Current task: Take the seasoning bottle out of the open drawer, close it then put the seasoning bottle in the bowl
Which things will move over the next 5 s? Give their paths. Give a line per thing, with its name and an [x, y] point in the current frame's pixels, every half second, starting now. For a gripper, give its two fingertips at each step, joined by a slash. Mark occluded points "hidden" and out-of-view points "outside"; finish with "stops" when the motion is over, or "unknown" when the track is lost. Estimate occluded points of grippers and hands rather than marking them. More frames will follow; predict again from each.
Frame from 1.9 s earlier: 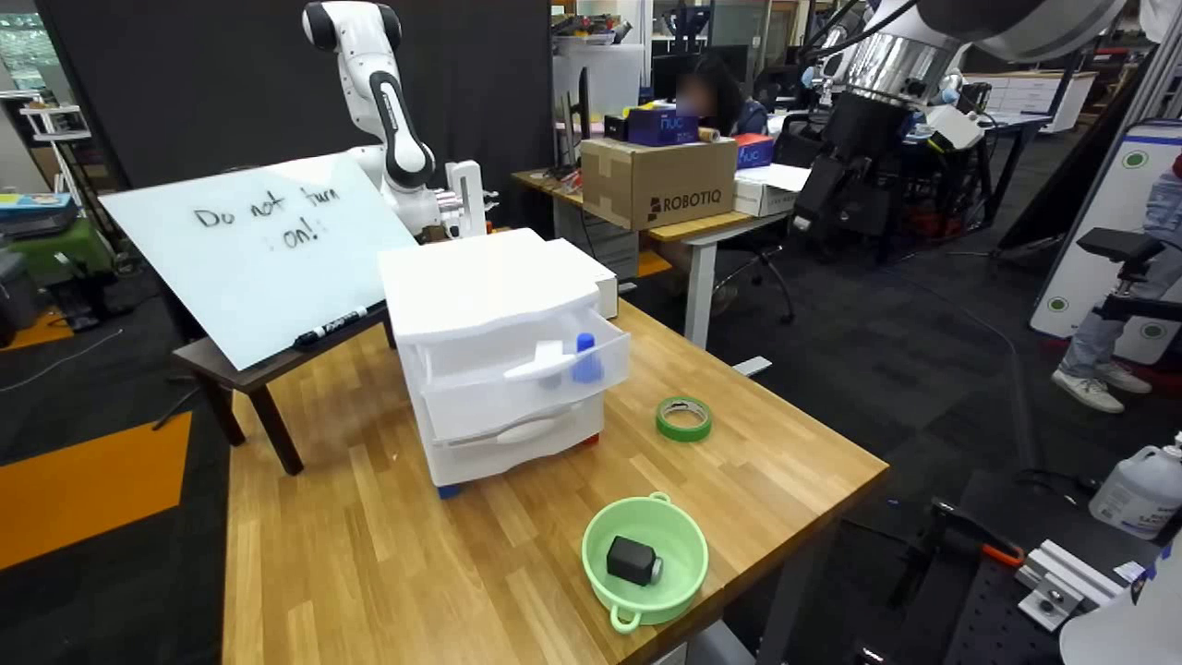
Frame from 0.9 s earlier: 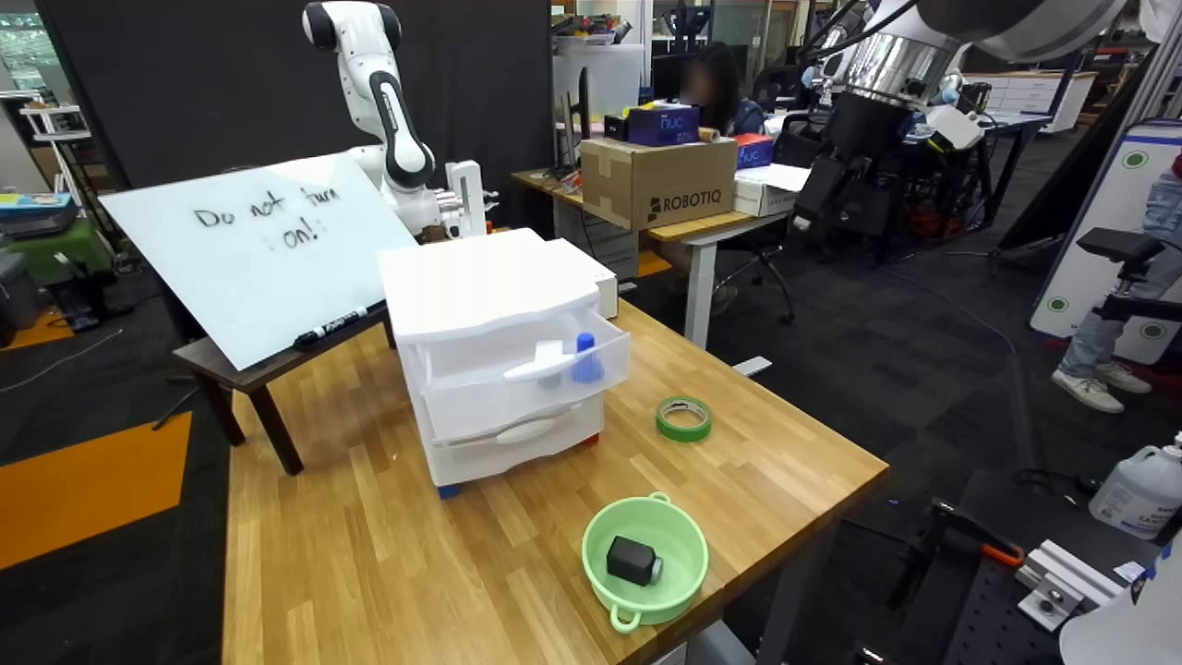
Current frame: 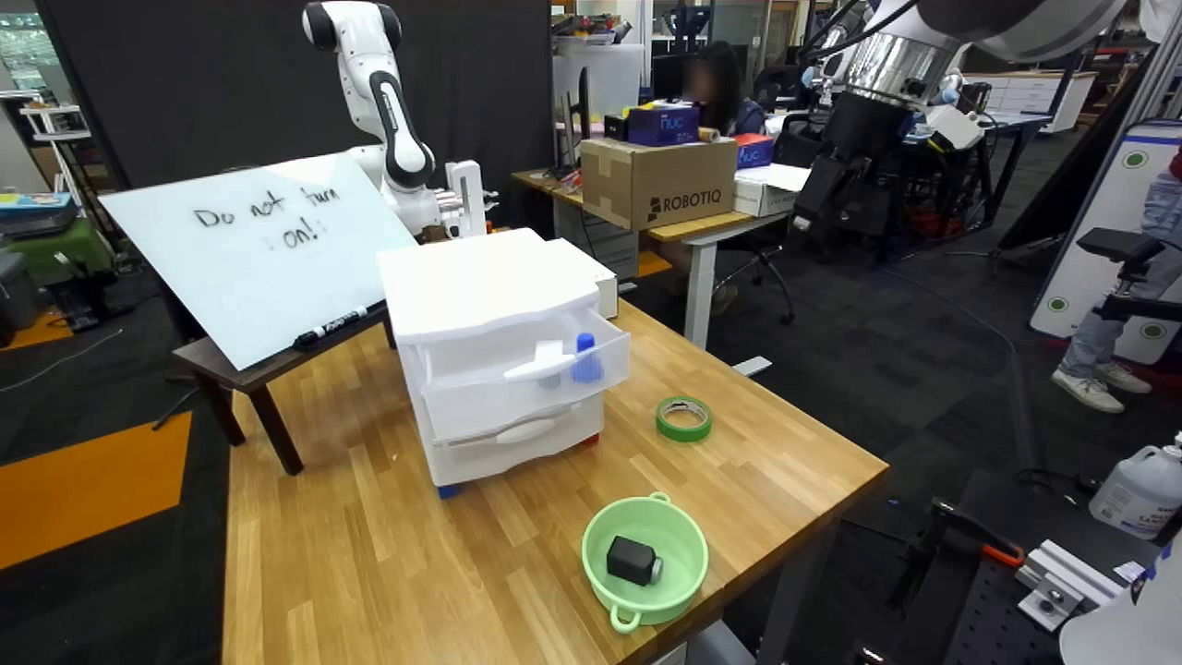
gripper: [814, 234]/[795, 246] [814, 234]/[794, 246] [802, 234]/[783, 250] [776, 244]/[759, 267] [762, 250]/[746, 277] [760, 251]/[744, 279] [712, 251]/[698, 284] [673, 246]/[665, 283] [670, 244]/[663, 281] [670, 244]/[663, 281] [644, 246]/[639, 285]

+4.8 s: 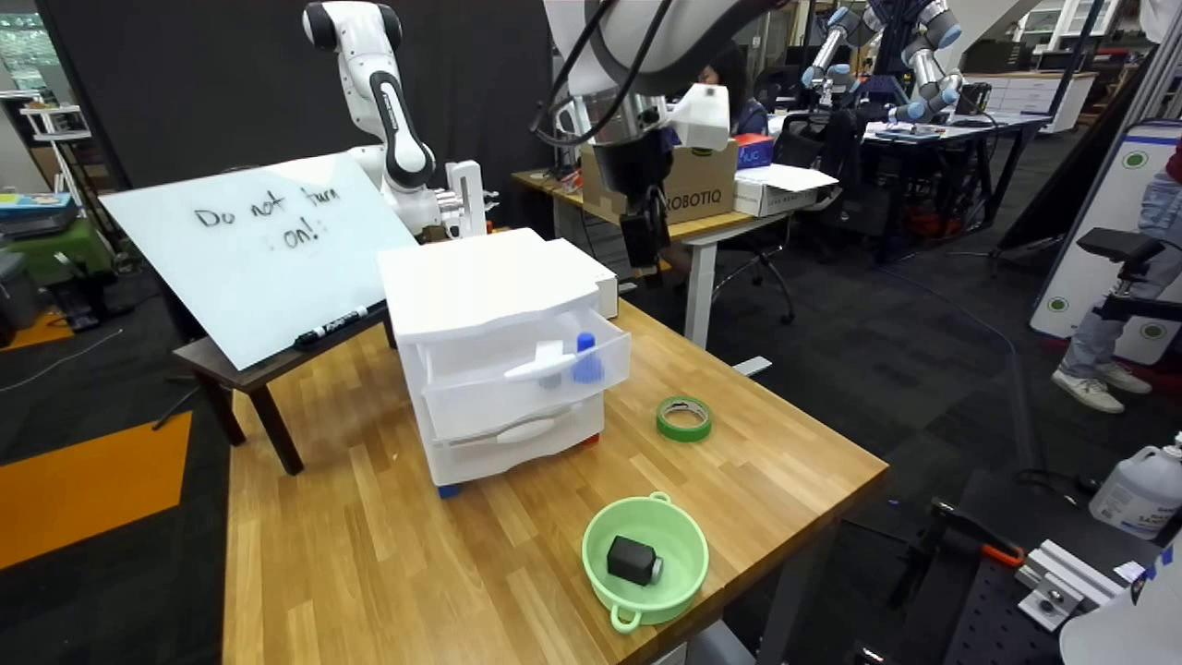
gripper: [660, 246]/[655, 284] [616, 251]/[614, 288] [574, 278]/[578, 312] [559, 280]/[564, 314] [577, 286]/[580, 320] [586, 293]/[591, 327] [580, 305]/[589, 340] [576, 319]/[589, 352] [578, 324]/[591, 357] [578, 324]/[591, 357] [569, 320]/[582, 353]

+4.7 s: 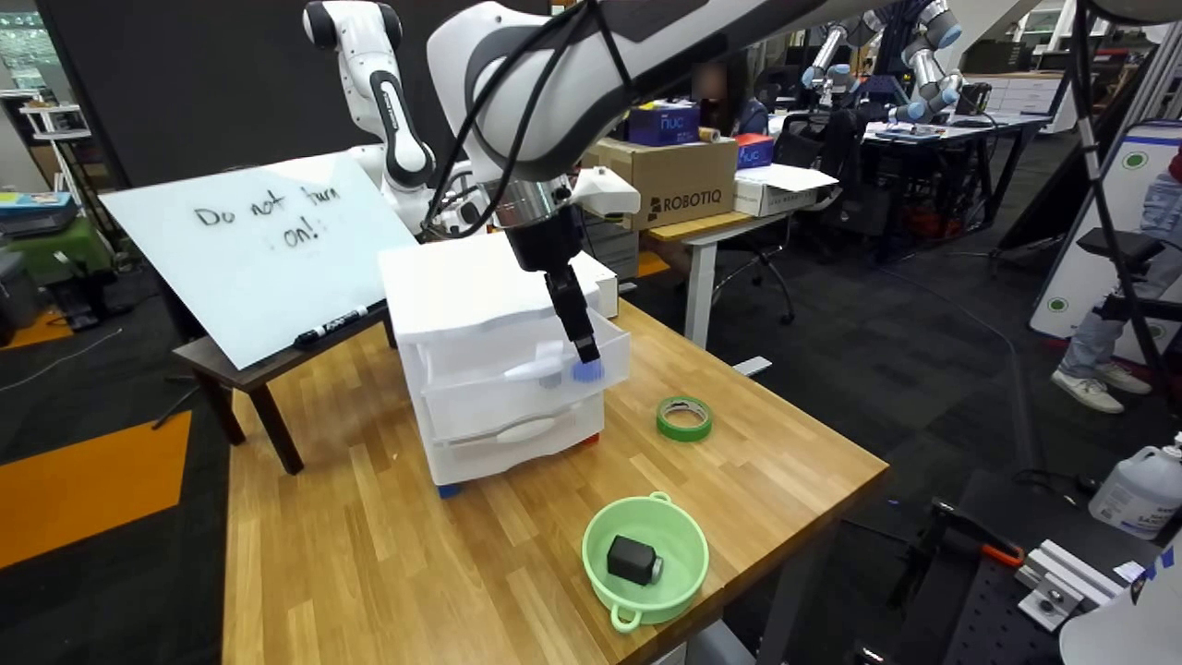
gripper: [577, 323]/[590, 356] [559, 314]/[571, 350] [559, 299]/[556, 336] [563, 301]/[540, 335] [564, 301]/[538, 335] [568, 308]/[540, 341] [575, 323]/[538, 356] [582, 328]/[542, 361] [584, 325]/[545, 358] [574, 325]/[535, 357] [564, 319]/[519, 344]

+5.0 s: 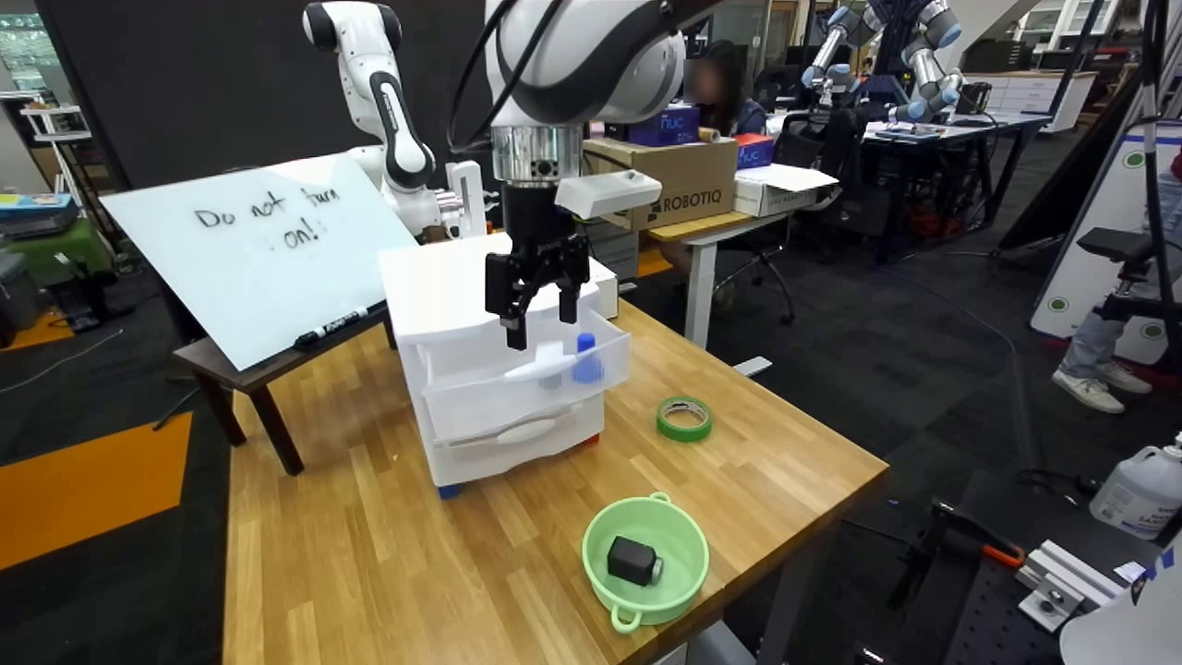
gripper: [564, 319]/[519, 344] [563, 322]/[518, 347] [566, 321]/[520, 346] [579, 322]/[531, 344] [600, 312]/[553, 331] [605, 307]/[559, 326] [599, 319]/[554, 337] [595, 324]/[550, 342] [597, 325]/[553, 343] [594, 330]/[550, 347] [585, 336]/[541, 353]

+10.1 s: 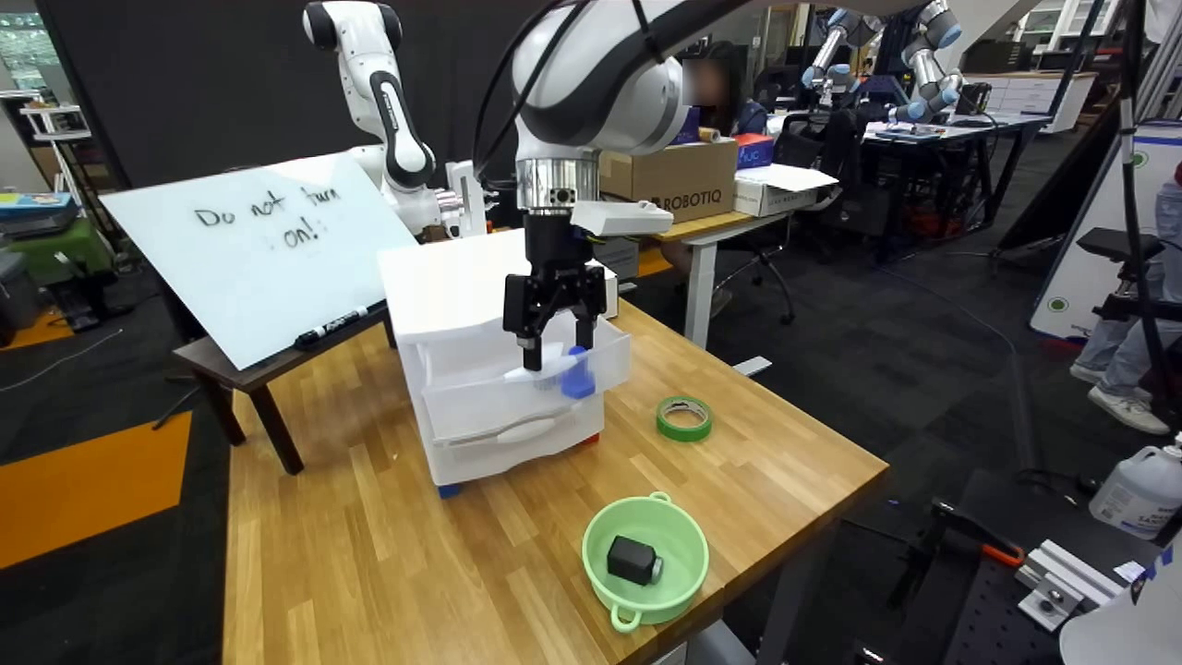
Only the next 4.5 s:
gripper: [582, 350]/[536, 367] [559, 327]/[507, 332] [556, 329]/[502, 331] [559, 331]/[503, 333] [574, 338]/[513, 338] [588, 347]/[528, 350] [578, 335]/[520, 341] [572, 343]/[514, 350] [570, 345]/[517, 352] [561, 357]/[536, 361]

